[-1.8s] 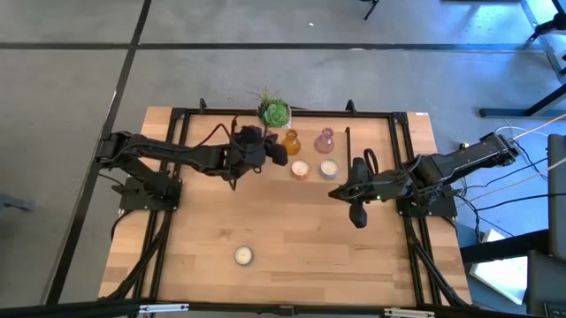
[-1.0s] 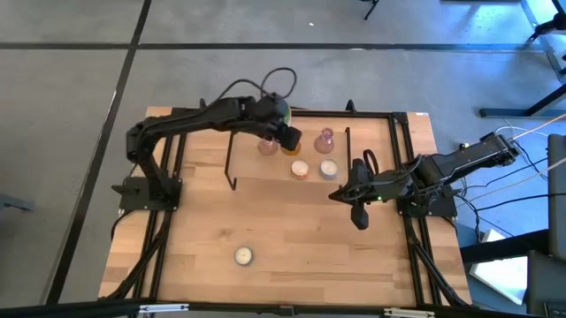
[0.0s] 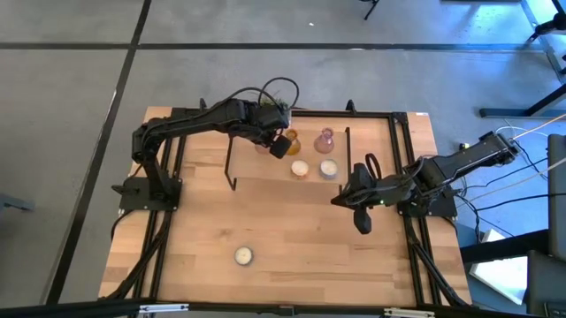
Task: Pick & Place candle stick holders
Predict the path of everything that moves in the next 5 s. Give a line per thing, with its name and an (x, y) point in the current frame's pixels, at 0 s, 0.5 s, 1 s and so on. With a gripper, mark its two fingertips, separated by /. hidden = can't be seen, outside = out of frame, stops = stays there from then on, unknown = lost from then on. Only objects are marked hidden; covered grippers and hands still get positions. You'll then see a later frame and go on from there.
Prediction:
robot's left gripper: (270, 137)/(270, 137) (266, 134)/(266, 134) (270, 138)/(270, 138) (300, 160)/(300, 161) (310, 166)/(310, 166) (312, 165)/(312, 165) (313, 166)/(313, 166) (310, 167)/(310, 167) (306, 166)/(306, 166) (301, 168)/(301, 168) (293, 162)/(293, 162)

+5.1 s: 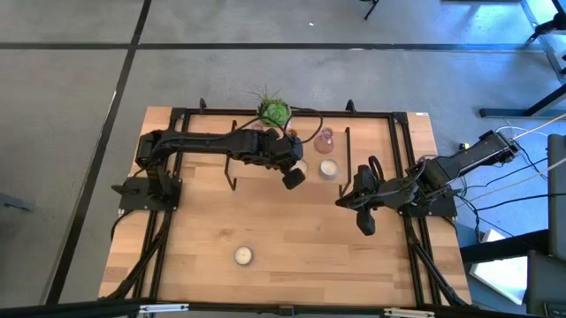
robot's left gripper: (293, 161)/(294, 161) (294, 164)/(294, 164) (293, 166)/(293, 166) (292, 166)/(292, 166) (295, 165)/(295, 165) (291, 165)/(291, 165) (288, 164)/(288, 164) (291, 152)/(291, 152) (276, 136)/(276, 136) (268, 159)/(268, 159) (265, 174)/(265, 174)
robot's right gripper: (336, 204)/(336, 204) (336, 204)/(336, 204) (336, 204)/(336, 204) (336, 204)/(336, 204) (336, 204)/(336, 204) (336, 204)/(336, 204) (336, 204)/(336, 204) (335, 202)/(335, 202) (335, 190)/(335, 190) (323, 176)/(323, 176) (301, 185)/(301, 185)

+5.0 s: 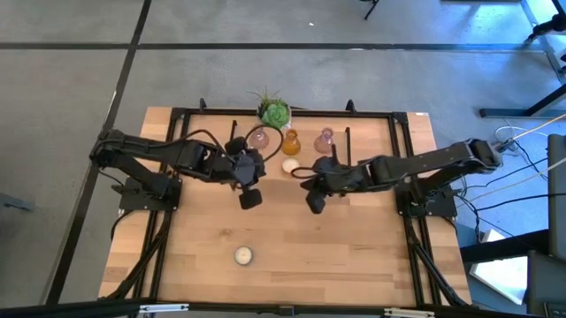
robot's left gripper: (265, 174)/(265, 174) (265, 179)/(265, 180) (266, 180)/(266, 180) (266, 181)/(266, 181) (275, 165)/(275, 165) (285, 158)/(285, 159) (294, 150)/(294, 150) (293, 146)/(293, 146) (294, 141)/(294, 141) (291, 144)/(291, 144) (268, 181)/(268, 181)
robot's right gripper: (301, 185)/(301, 185) (298, 181)/(298, 181) (299, 171)/(299, 171) (299, 168)/(299, 168) (296, 167)/(296, 167) (308, 181)/(308, 181) (309, 181)/(309, 181) (309, 182)/(309, 182) (309, 182)/(309, 182) (309, 183)/(309, 183) (311, 192)/(311, 192)

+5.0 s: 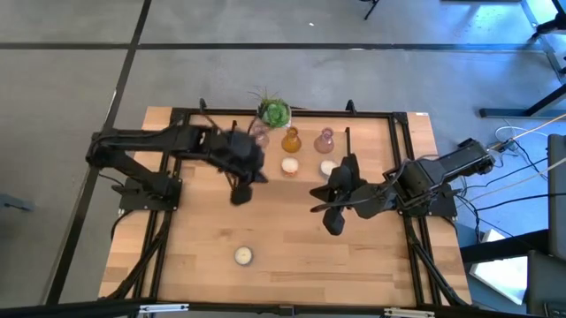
robot's left gripper: (268, 181)/(268, 181) (236, 224)/(236, 224) (236, 243)/(237, 247) (231, 239)/(238, 245) (226, 249)/(233, 255) (232, 241)/(238, 248) (234, 242)/(240, 250) (233, 243)/(239, 250) (232, 246)/(238, 254) (235, 248)/(236, 250) (244, 246)/(244, 246)
robot's right gripper: (311, 192)/(311, 192) (309, 197)/(309, 197) (308, 211)/(308, 211) (323, 223)/(323, 223) (325, 226)/(325, 226) (324, 223)/(324, 223) (326, 220)/(326, 220) stops

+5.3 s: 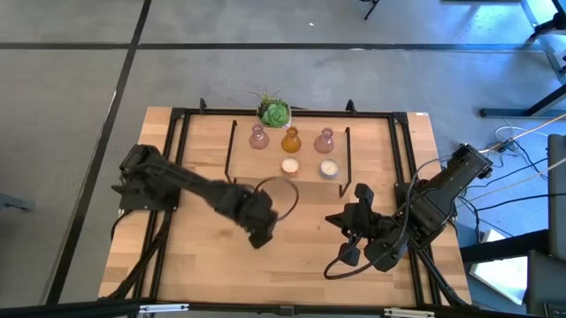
robot's left gripper: (254, 222)/(254, 222) (255, 187)/(255, 187) (245, 154)/(245, 154) (242, 148)/(242, 148) (245, 154)/(245, 154) (248, 158)/(248, 158) (246, 157)/(246, 157) (246, 156)/(247, 157) (245, 152)/(248, 156) (255, 149)/(258, 154) (267, 180)/(267, 186)
robot's right gripper: (326, 218)/(326, 218) (324, 215)/(324, 215) (295, 199)/(295, 199) (285, 186)/(285, 186) (290, 185)/(290, 185) (302, 184)/(302, 184) (303, 185)/(303, 185) (303, 184)/(303, 184) (303, 184)/(303, 184) (303, 184)/(303, 184) (322, 200)/(322, 200)

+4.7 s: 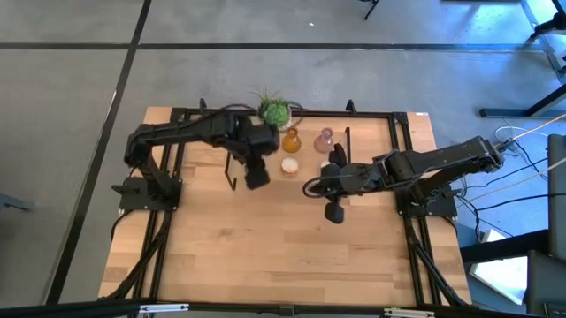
gray tealight holder with white candle: (252, 164) hidden (252, 164) (252, 164) (252, 164) (255, 164) (258, 164) (260, 164) stops
robot's left gripper: (259, 161)/(261, 166) (270, 188)/(270, 192) (272, 200)/(272, 200) (242, 185)/(242, 185) (240, 166)/(240, 166) (241, 165)/(241, 165) (240, 163)/(240, 163) (265, 163)/(265, 163) (273, 158)/(273, 158) (276, 164)/(276, 164) (274, 163)/(274, 163)
robot's right gripper: (309, 189)/(309, 189) (325, 205)/(325, 205) (328, 210)/(328, 210) (329, 207)/(329, 207) stops

